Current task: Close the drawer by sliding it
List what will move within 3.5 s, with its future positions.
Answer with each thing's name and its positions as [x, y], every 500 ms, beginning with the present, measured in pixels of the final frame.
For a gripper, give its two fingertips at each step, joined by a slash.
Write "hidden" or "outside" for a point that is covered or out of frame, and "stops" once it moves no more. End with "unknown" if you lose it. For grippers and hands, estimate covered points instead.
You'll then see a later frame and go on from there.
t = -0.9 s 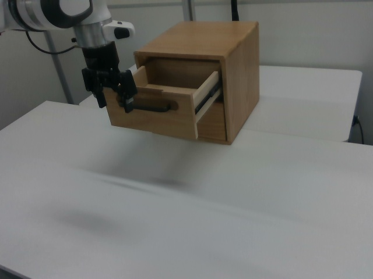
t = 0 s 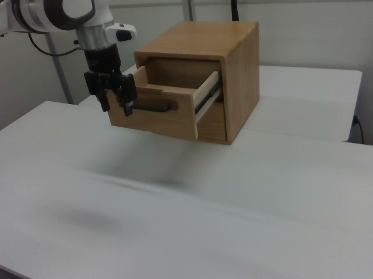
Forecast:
wooden drawer with black handle: [164, 100] [164, 100] [168, 97] [172, 93] [176, 89] [182, 82] [184, 80] [184, 80]
gripper: [129, 113]/[108, 110] [124, 117]/[121, 117] [131, 112]/[128, 112] [147, 107]/[145, 107] [169, 96]/[167, 95] [181, 93]/[179, 93] [186, 85]/[185, 84] [186, 84]/[184, 83]

